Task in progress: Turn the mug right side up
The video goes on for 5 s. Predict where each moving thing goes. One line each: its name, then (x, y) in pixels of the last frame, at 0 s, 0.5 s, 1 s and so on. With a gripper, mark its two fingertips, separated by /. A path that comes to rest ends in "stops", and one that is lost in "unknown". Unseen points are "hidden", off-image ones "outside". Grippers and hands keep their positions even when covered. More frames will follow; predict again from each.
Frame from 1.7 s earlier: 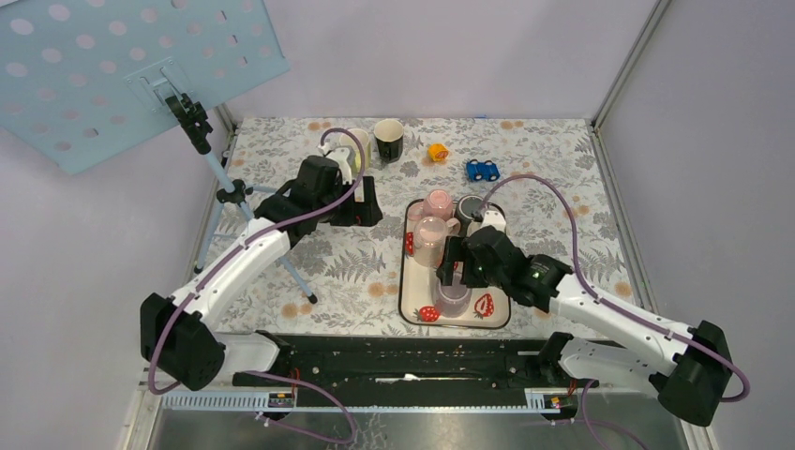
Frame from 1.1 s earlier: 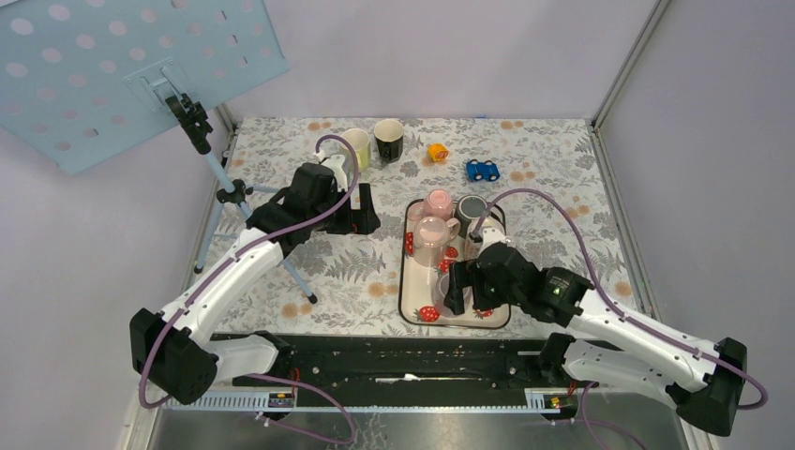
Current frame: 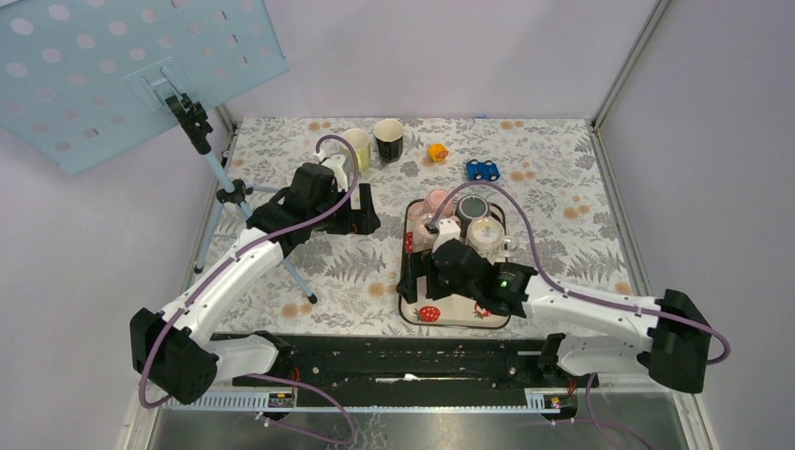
robot's right gripper: (398, 288)/(429, 279) (427, 272)/(459, 261) (424, 263)/(452, 253) (421, 268)/(447, 257) (428, 281)/(455, 271) (426, 304)/(455, 291) (435, 299)/(460, 287) (436, 301)/(448, 295) (430, 300)/(441, 294) stops

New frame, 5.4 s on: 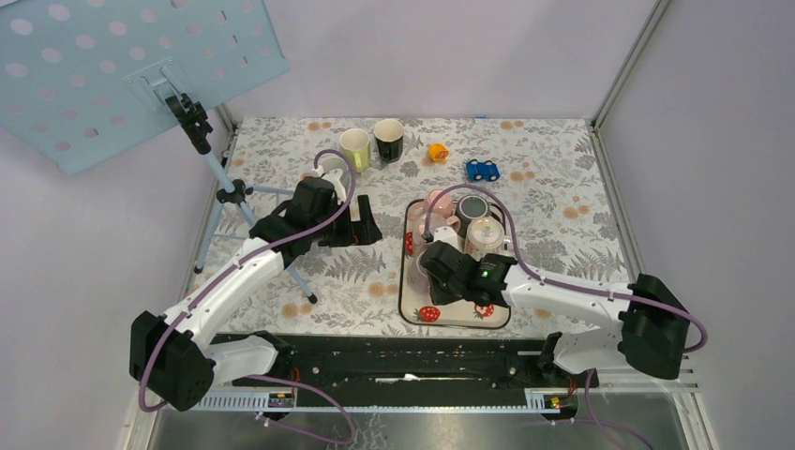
lilac mug: (429, 271) (421, 260) (416, 234) (411, 194) (396, 179) (391, 174) stops
robot's left gripper: (350, 237)/(381, 235) (359, 242)/(387, 236) (369, 242)/(387, 232) (381, 236)/(389, 224) (394, 217)/(390, 204) (393, 210)/(385, 199) (396, 213)/(390, 206) (396, 212)/(392, 208) (396, 212)/(393, 209) stops
robot's right gripper: (433, 294)/(437, 292) (427, 283)/(432, 282) (419, 261)/(424, 260) (411, 215)/(416, 216) (393, 209)/(397, 209) (388, 203)/(391, 204) stops

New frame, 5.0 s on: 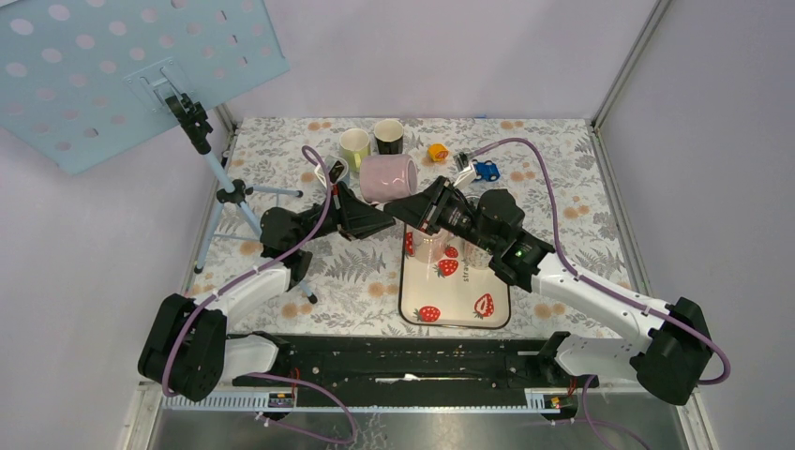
robot's left gripper: (395, 218)/(393, 215) (395, 218)/(393, 217) (396, 219)/(395, 218) (395, 223)/(396, 221) (385, 214)/(387, 213) (377, 220)/(381, 220) (374, 215)/(379, 215) (378, 207)/(382, 207) (379, 206)/(383, 207) (381, 205)/(385, 205) (381, 198)/(391, 199)
robot's right gripper: (385, 205)/(387, 206) (385, 207)/(387, 208) (386, 209)/(391, 210) (385, 217)/(400, 220) (408, 224)/(429, 224) (427, 228)/(455, 225) (437, 225)/(467, 223) stops

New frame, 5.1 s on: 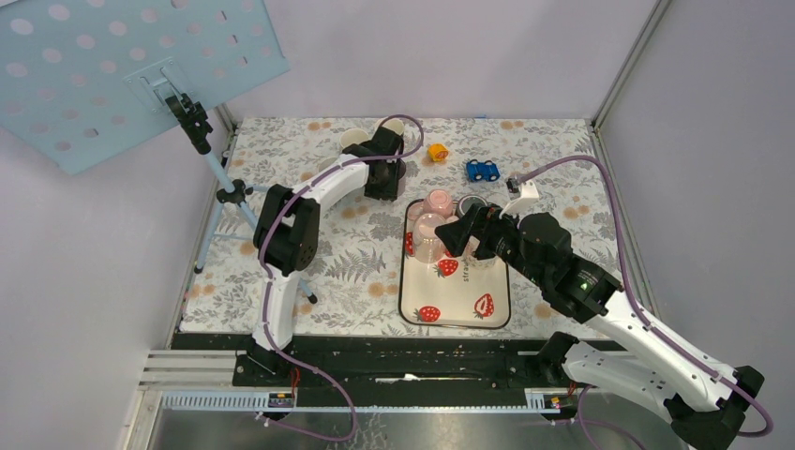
white patterned mug: (484, 242) (484, 242) (484, 242) (484, 242) (484, 242) (483, 243) (481, 244) (478, 246) (473, 246) stops
robot's left gripper: (380, 198)/(392, 199) (369, 190)/(398, 193) (365, 184)/(398, 186) (366, 193)/(399, 196) (368, 200)/(400, 204) stops
robot's right gripper: (437, 228)/(466, 226) (435, 229)/(465, 227) (429, 221)/(463, 221) (456, 200)/(492, 207) (488, 198)/(517, 216) (492, 202)/(514, 223) (488, 213)/(508, 234) (487, 221)/(506, 241) (482, 231)/(502, 250) (465, 250)/(490, 264) (448, 262)/(479, 267)

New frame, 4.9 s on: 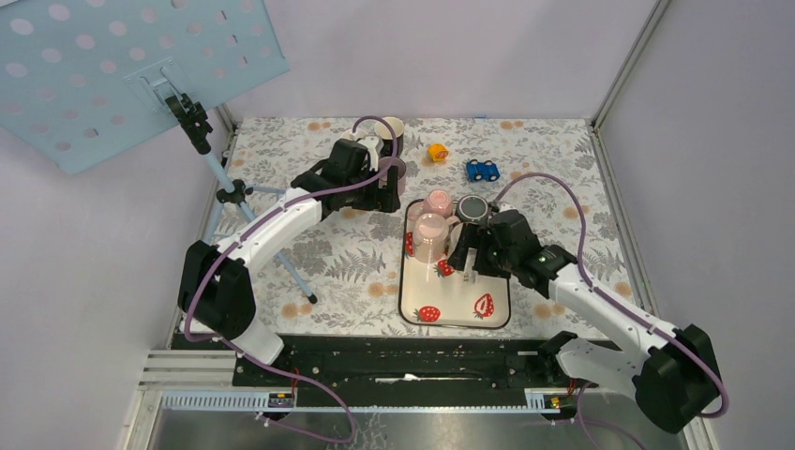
robot's right gripper: (449, 261)/(480, 267) (451, 262)/(484, 262) (457, 267)/(482, 264) (461, 267)/(479, 264) (464, 267)/(478, 265) (465, 267)/(478, 264) (465, 269)/(477, 267) (464, 272)/(476, 270) (467, 274)/(476, 272) (467, 273)/(475, 272) (477, 272)/(485, 271)

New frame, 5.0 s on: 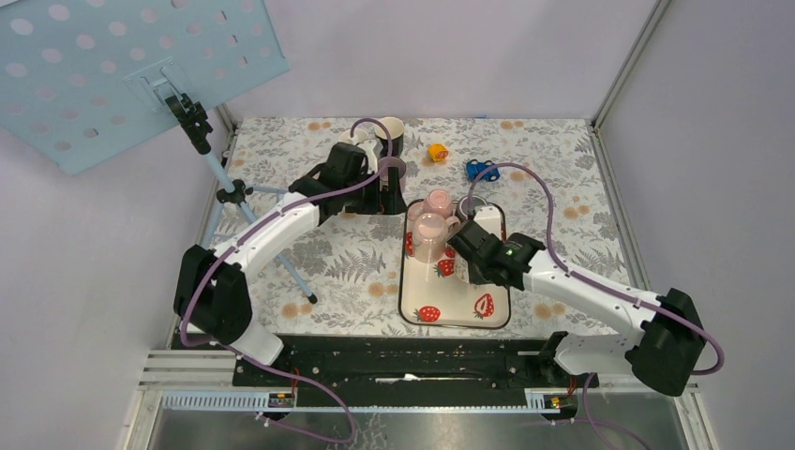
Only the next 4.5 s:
white patterned mug: (473, 256) (481, 254) (472, 237) (452, 221) (441, 211) (430, 184) (412, 179) (415, 176) (419, 173) (421, 170)
robot's left gripper: (376, 208)/(406, 208) (387, 218)/(414, 216) (401, 235)/(420, 229) (415, 248)/(422, 231) (422, 246)/(423, 225) (425, 240)/(420, 217) (427, 228)/(419, 208) (424, 217)/(420, 208) (426, 208)/(422, 201) (428, 202)/(425, 198)
robot's right gripper: (477, 272)/(485, 271) (475, 261)/(484, 260) (466, 244)/(475, 245) (457, 232)/(466, 233) (449, 222)/(457, 224) (434, 199)/(442, 202) (417, 198)/(423, 201) (418, 194)/(424, 198) stops

